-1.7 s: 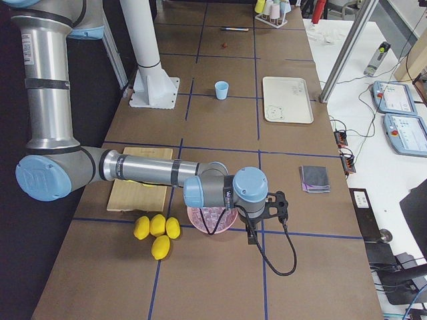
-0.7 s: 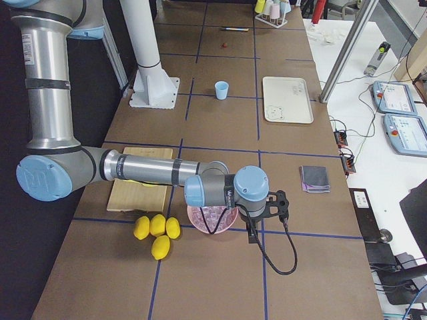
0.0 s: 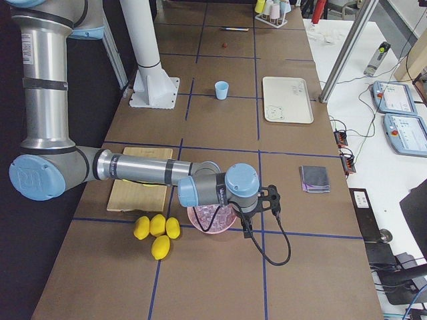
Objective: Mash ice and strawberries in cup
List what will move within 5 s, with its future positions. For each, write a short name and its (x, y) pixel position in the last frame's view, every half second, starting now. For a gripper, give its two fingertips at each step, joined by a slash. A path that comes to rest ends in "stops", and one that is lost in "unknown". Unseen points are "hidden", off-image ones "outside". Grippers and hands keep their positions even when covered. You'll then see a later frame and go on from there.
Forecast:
robot's right gripper: (244, 206)/(248, 230) (237, 191)/(242, 213) (232, 186)/(235, 203) (225, 190)/(227, 201) (218, 197)/(220, 207) (217, 197)/(219, 207) (217, 197)/(219, 207) (215, 198)/(217, 208) (214, 199)/(216, 209) stops

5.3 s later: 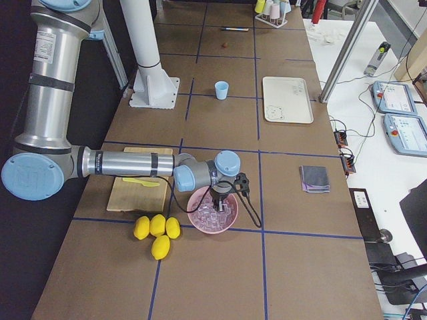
clear ice cube: (220, 211) (227, 178) (234, 144) (241, 110) (232, 98) (222, 86) (220, 84) (221, 85) (222, 86) hidden hidden
robot's right gripper: (214, 202)/(215, 206) (227, 183)/(228, 187) (244, 148)/(245, 152) (240, 107)/(240, 111) (224, 83)/(225, 86) (219, 80)/(219, 82) (219, 80)/(219, 83) (220, 81)/(220, 84) (221, 79)/(222, 85) (224, 76)/(224, 84) (232, 79)/(233, 90)

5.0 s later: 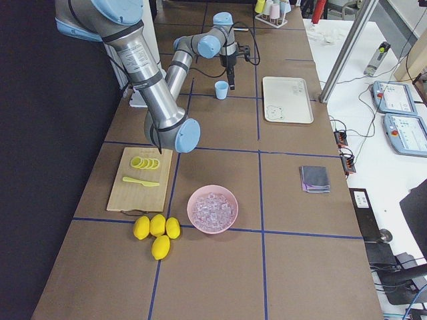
robot's right gripper: (232, 79)/(233, 90) (238, 104)/(239, 117) (234, 143)/(239, 160) (223, 173)/(230, 193) (218, 194)/(224, 213) (217, 202)/(221, 218) (216, 207)/(221, 221) (214, 209)/(218, 222) (212, 211)/(216, 222) stops

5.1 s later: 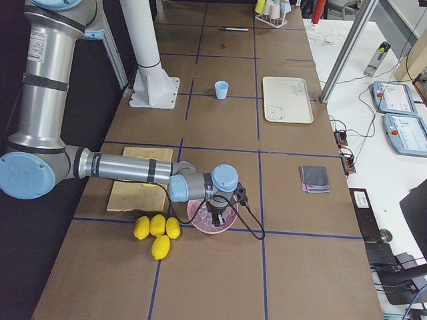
clear ice cube: (219, 225) (219, 225) (219, 225) (220, 225) (225, 210) (239, 175) (252, 139) (239, 103) (227, 83) (222, 81) hidden
robot's right gripper: (210, 211)/(214, 222) (210, 211)/(214, 222) (210, 212)/(214, 222) (210, 213)/(214, 222) (214, 210)/(216, 215) (227, 184)/(229, 189) (247, 135)/(249, 140) (240, 93)/(240, 96) (224, 78)/(224, 81) (221, 78)/(221, 81) (221, 79)/(221, 81)

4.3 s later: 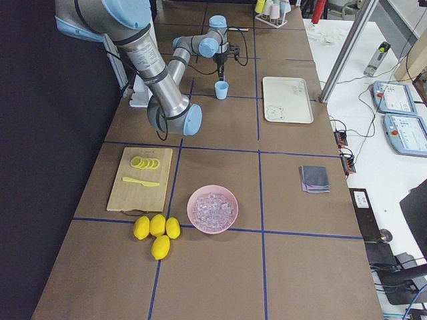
robot's right gripper: (221, 78)/(221, 80) (221, 79)/(221, 81) (221, 77)/(221, 82) (222, 75)/(222, 82) (231, 76)/(231, 87) (231, 104)/(234, 117) (220, 145)/(226, 161) (210, 178)/(216, 195) (208, 196)/(214, 213) (204, 200)/(210, 215) (202, 202)/(206, 216)

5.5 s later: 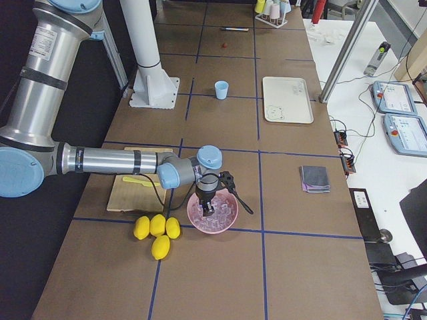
clear ice cube: (208, 216) (208, 216) (208, 216) (210, 210) (215, 189) (226, 144) (238, 100) (233, 91) (227, 86) (222, 81) hidden
robot's right gripper: (201, 204)/(206, 215) (202, 205)/(205, 215) (202, 205)/(205, 215) (203, 208)/(204, 212) (212, 188)/(214, 193) (237, 145)/(239, 150) (239, 95)/(239, 99) (229, 78)/(228, 81) (224, 76)/(224, 78) (222, 79)/(222, 81) (221, 81)/(221, 83)

